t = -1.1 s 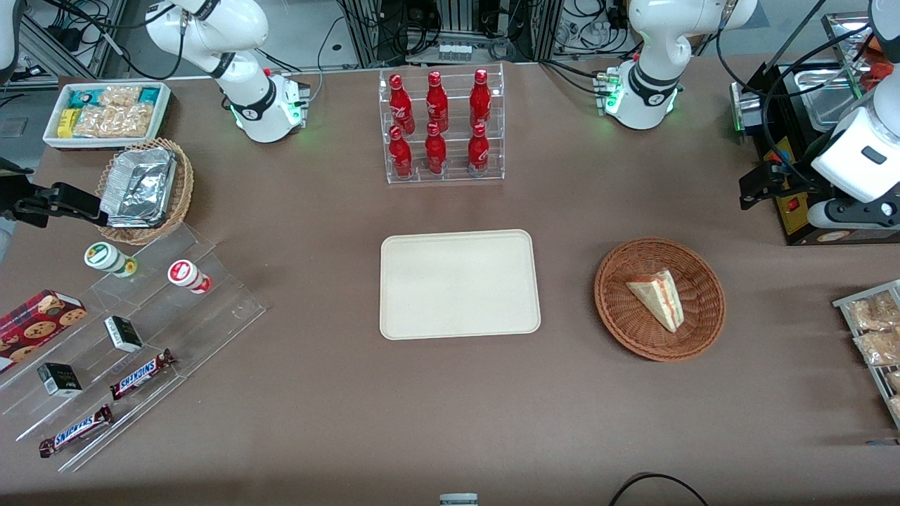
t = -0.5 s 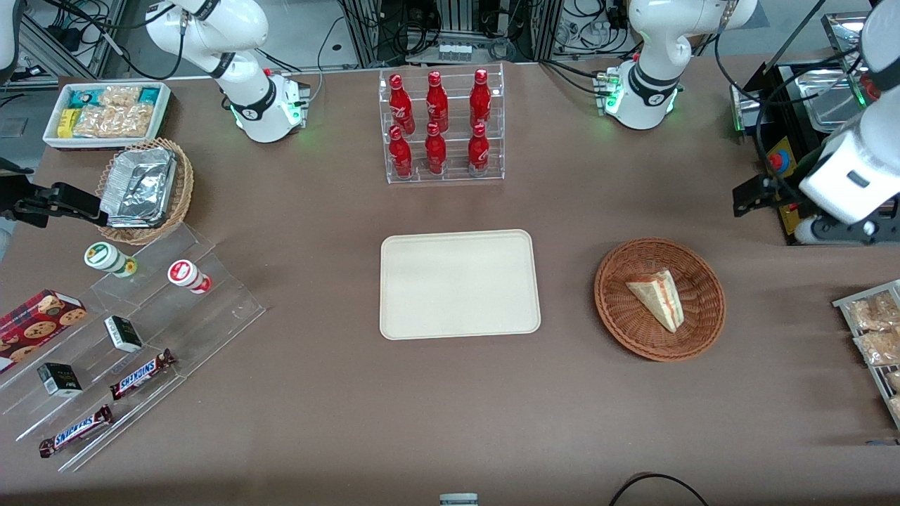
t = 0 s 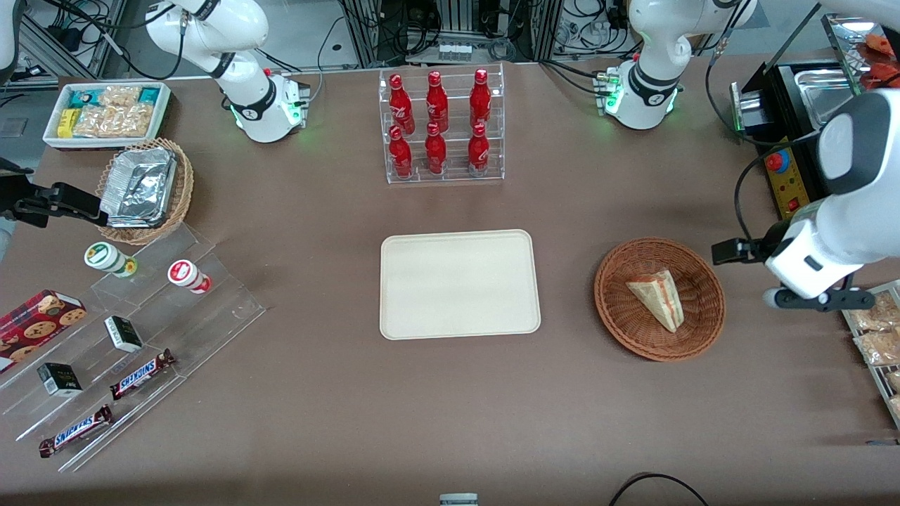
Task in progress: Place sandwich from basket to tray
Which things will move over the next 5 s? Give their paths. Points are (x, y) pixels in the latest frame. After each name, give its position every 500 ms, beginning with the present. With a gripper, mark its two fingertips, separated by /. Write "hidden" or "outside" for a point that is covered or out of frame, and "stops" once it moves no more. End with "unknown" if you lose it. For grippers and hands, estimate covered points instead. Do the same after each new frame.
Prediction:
triangular sandwich: (658, 298) (658, 298) (658, 298) (658, 298) (658, 298) (658, 298) (658, 298) (658, 298) (663, 298) (644, 299) (589, 302)
gripper: (717, 259)/(769, 259) (698, 280)/(745, 276) (680, 283)/(723, 273) (668, 279)/(703, 260) (664, 286)/(694, 263) (648, 288)/(678, 266) (644, 294)/(673, 272) (645, 294)/(668, 276) (655, 290)/(664, 283) (665, 290)/(671, 287) (588, 285)/(595, 283)

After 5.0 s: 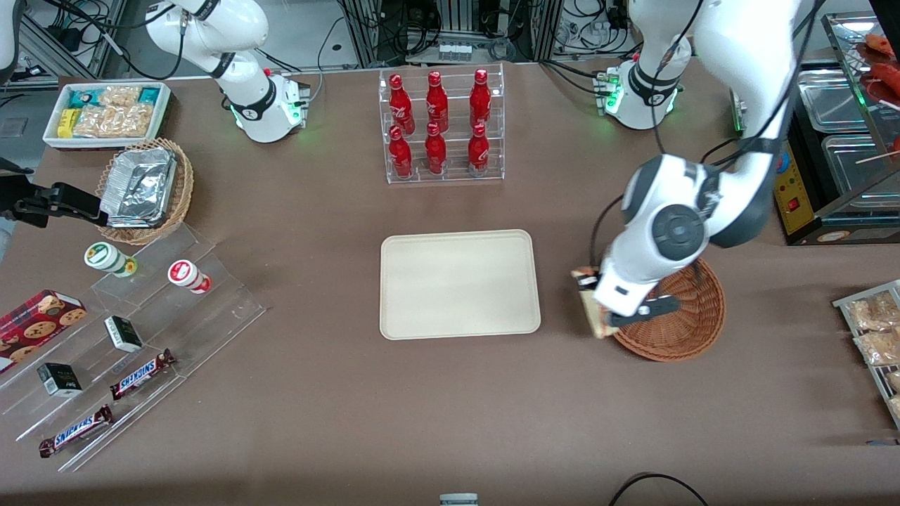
triangular sandwich: (596, 302) (521, 299) (477, 287) (467, 281) stops
gripper: (596, 285)/(603, 283) (517, 284)/(524, 283) (473, 269)/(479, 268) (462, 262)/(468, 261) (456, 263)/(462, 261) (450, 268)/(471, 262) (439, 273)/(475, 262) (452, 276)/(493, 264) (520, 287)/(565, 278) (598, 275)/(646, 271) (669, 242)/(720, 245)

